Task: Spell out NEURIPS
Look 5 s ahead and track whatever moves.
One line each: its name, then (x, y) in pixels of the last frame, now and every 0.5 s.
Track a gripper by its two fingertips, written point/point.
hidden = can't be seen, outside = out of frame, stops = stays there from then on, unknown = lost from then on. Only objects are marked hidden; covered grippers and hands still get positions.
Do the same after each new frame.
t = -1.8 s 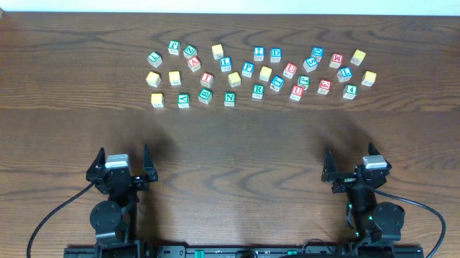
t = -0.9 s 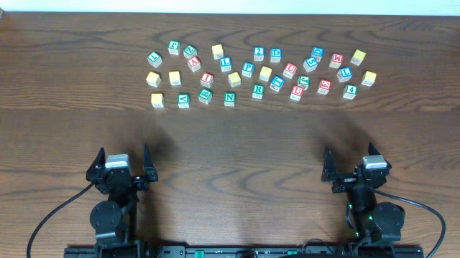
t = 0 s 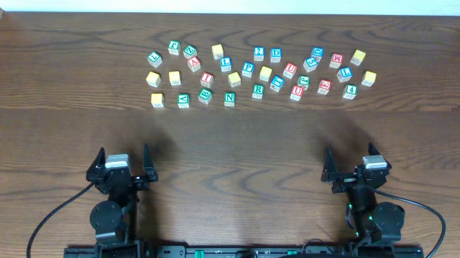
robot's left gripper: (105, 149)/(144, 145) (105, 149)/(144, 145) (105, 149)/(144, 145) (105, 149)/(144, 145) (104, 150)/(144, 146) (102, 144)/(142, 140) (101, 126)/(141, 124) (93, 105)/(136, 103) (91, 85)/(134, 84) (101, 83)/(142, 82) (101, 81)/(142, 81)
robot's right gripper: (327, 148)/(366, 144) (328, 148)/(367, 144) (327, 147)/(366, 144) (329, 145)/(369, 141) (330, 144)/(371, 139) (329, 144)/(370, 138) (335, 139)/(379, 133) (337, 99)/(382, 90) (322, 66)/(359, 60) (308, 58)/(339, 51) (307, 58)/(338, 52)

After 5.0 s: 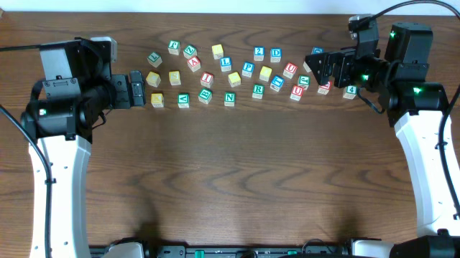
robot's left gripper: (101, 81)/(142, 81) (100, 76)/(141, 75) (92, 58)/(134, 54) (100, 59)/(139, 54) (100, 59)/(139, 54) (100, 59)/(139, 54) (100, 61)/(139, 55) (100, 61)/(139, 55) (100, 61)/(139, 55) (103, 62)/(141, 57) (104, 63)/(141, 57)
robot's right gripper: (307, 58)/(338, 52) (312, 60)/(343, 58) (299, 39)/(335, 38) (285, 49)/(319, 47) (287, 49)/(318, 52) (291, 67)/(321, 73) (291, 68)/(321, 74) (291, 68)/(321, 74) (292, 66)/(320, 72) (293, 70)/(314, 76) (249, 68)/(269, 70)

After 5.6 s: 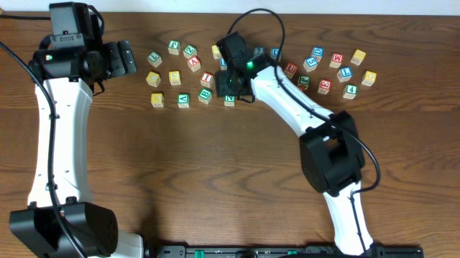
green N letter block: (229, 99) (229, 99) (228, 100) (229, 101) (231, 104) (230, 117) (226, 128) (222, 134) stops
robot's right gripper: (220, 89)/(237, 88) (224, 94)/(235, 93) (224, 95)/(234, 94) (224, 97)/(233, 96) (227, 99)/(233, 99) (231, 116)/(237, 115) (215, 131)/(221, 130) (217, 133)/(223, 132) stops

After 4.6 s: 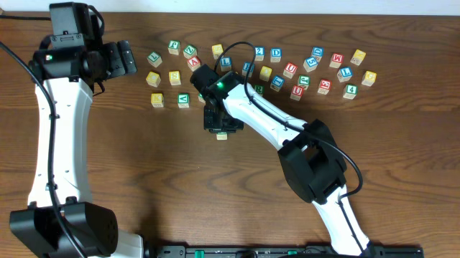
robot's right gripper: (219, 130)/(225, 130) (219, 130)/(226, 130) (216, 130)/(229, 131) (218, 131)/(230, 131) (220, 135)/(232, 135) (219, 133)/(228, 132) (218, 131)/(227, 132) (218, 130)/(227, 131) (218, 131)/(227, 132) (218, 132)/(229, 133) (221, 117)/(238, 118)

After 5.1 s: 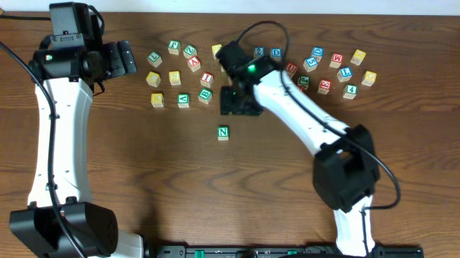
robot's right gripper: (225, 111)/(243, 112) (249, 75)/(275, 75) (250, 51)/(274, 48) (239, 69)/(262, 66) (250, 67)/(274, 68) (279, 68)/(304, 75) (287, 67)/(313, 75) (287, 77)/(311, 83) (286, 78)/(308, 84) (281, 69)/(302, 76) (301, 74)/(325, 78)

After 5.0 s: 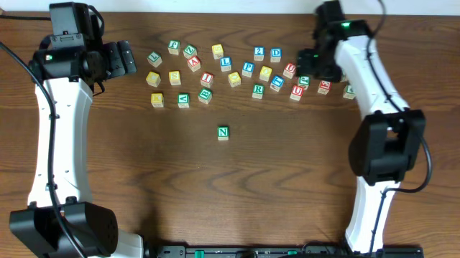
red E letter block: (324, 87) (324, 87) (324, 87) (324, 87) (323, 87) (324, 88) (325, 92) (305, 110) (266, 123) (255, 130) (255, 130)
robot's right gripper: (301, 74)/(325, 78) (322, 72)/(342, 81) (319, 77)/(336, 85) (320, 82)/(332, 87) (318, 85)/(332, 89) (320, 84)/(329, 86) (322, 93)/(327, 94) (302, 111)/(307, 112) (259, 124)/(265, 124) (245, 133)/(261, 132) (249, 130)/(262, 115)

